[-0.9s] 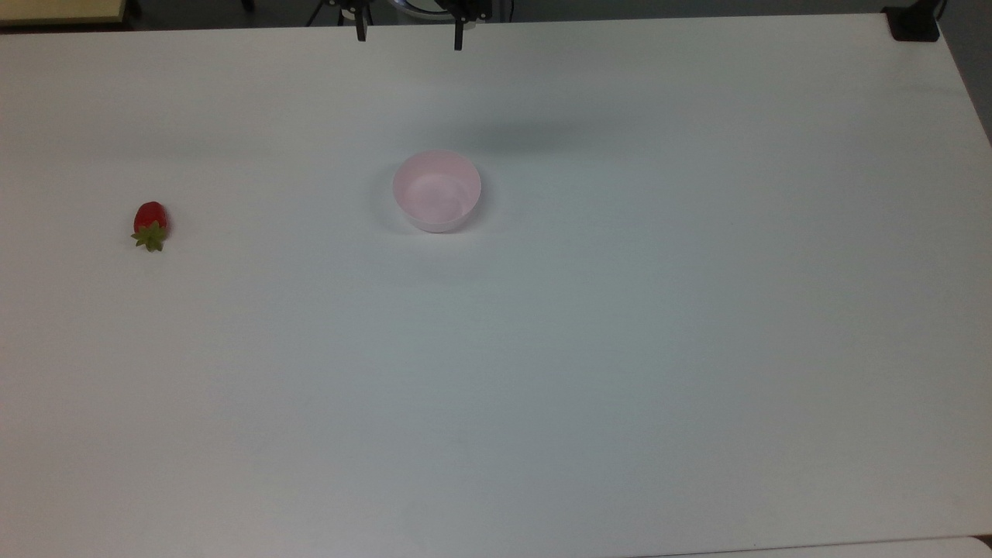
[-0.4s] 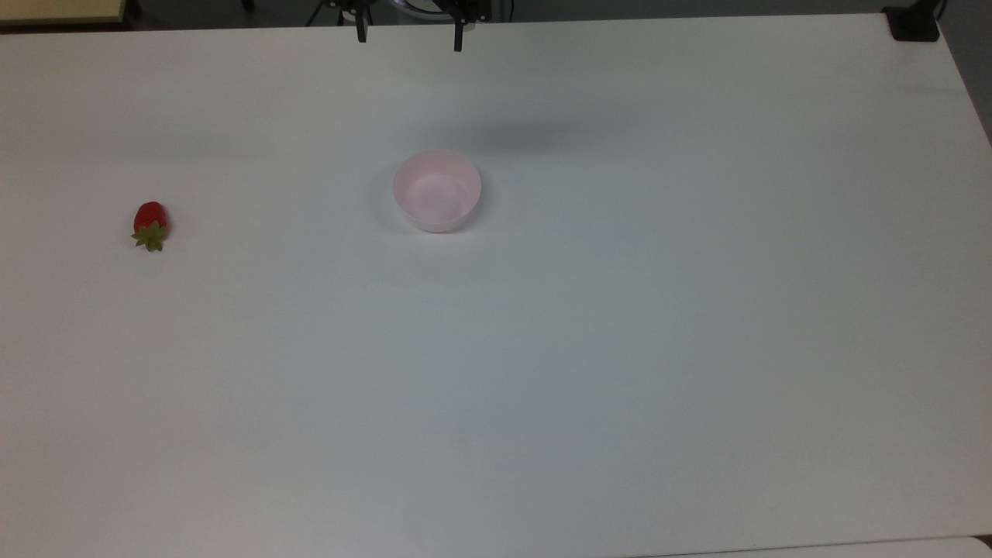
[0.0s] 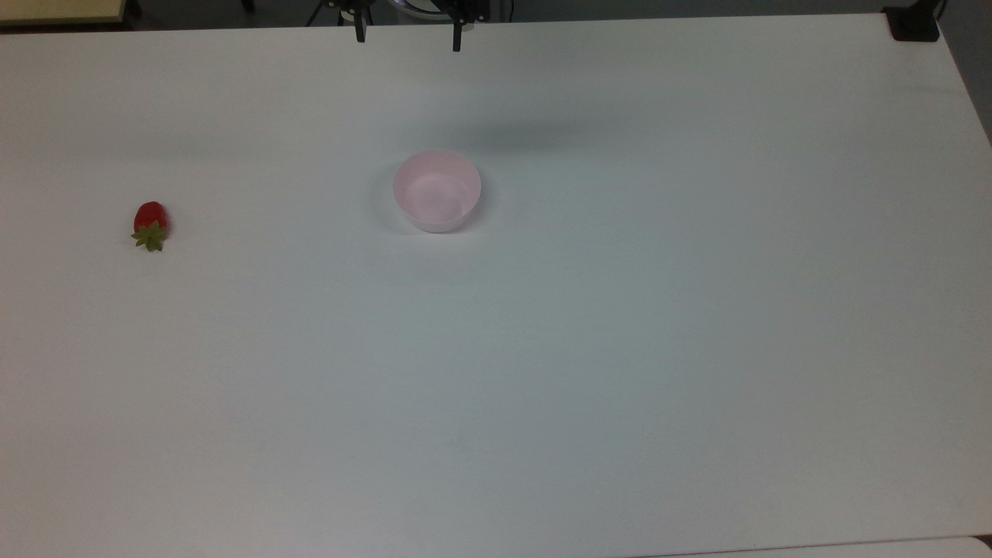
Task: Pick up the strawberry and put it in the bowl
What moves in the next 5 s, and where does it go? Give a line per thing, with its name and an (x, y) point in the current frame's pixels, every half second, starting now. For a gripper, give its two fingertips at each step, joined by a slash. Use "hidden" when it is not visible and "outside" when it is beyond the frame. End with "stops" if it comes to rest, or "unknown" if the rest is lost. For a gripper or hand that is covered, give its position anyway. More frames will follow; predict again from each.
red strawberry with green leaves: (150, 225) (150, 225) (150, 225) (150, 225) (150, 225) (150, 225) (150, 225) (150, 225) (150, 225) (180, 234) (244, 219)
black two-finger gripper: (361, 40)/(456, 50) (357, 40)/(453, 50) (347, 40)/(442, 49) (321, 43)/(416, 49) (235, 60)/(330, 62) (133, 103)/(222, 102) (99, 159)/(179, 157) (110, 201)/(178, 201) (123, 223)/(172, 226) (160, 240)/(199, 242) (225, 227)/(262, 226)

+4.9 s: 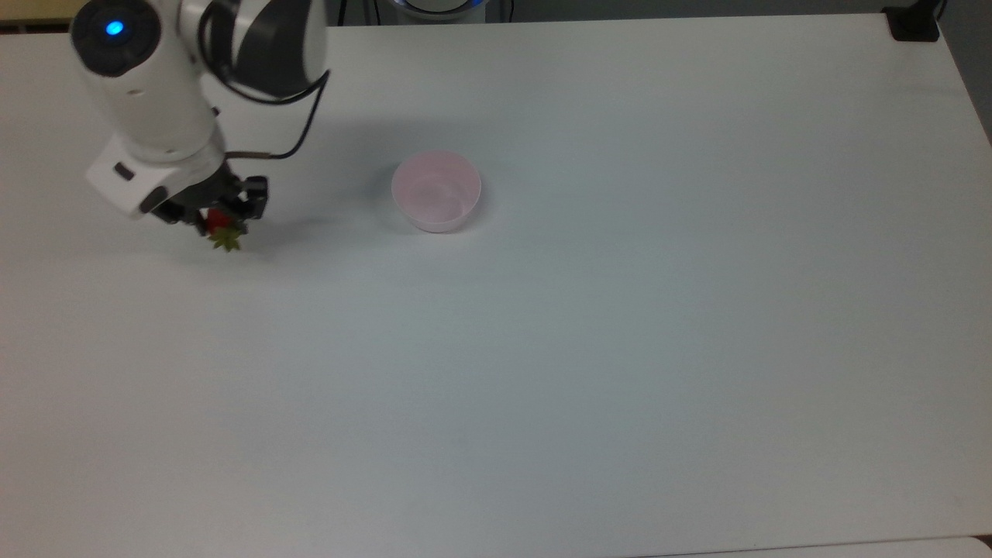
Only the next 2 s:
red strawberry with green leaves: (223, 226) (332, 189) (416, 170) (421, 194) (422, 198)
black two-finger gripper: (205, 234)/(242, 233) (313, 195)/(350, 196) (394, 168)/(436, 172) (391, 161)/(455, 168) (386, 141)/(467, 150)

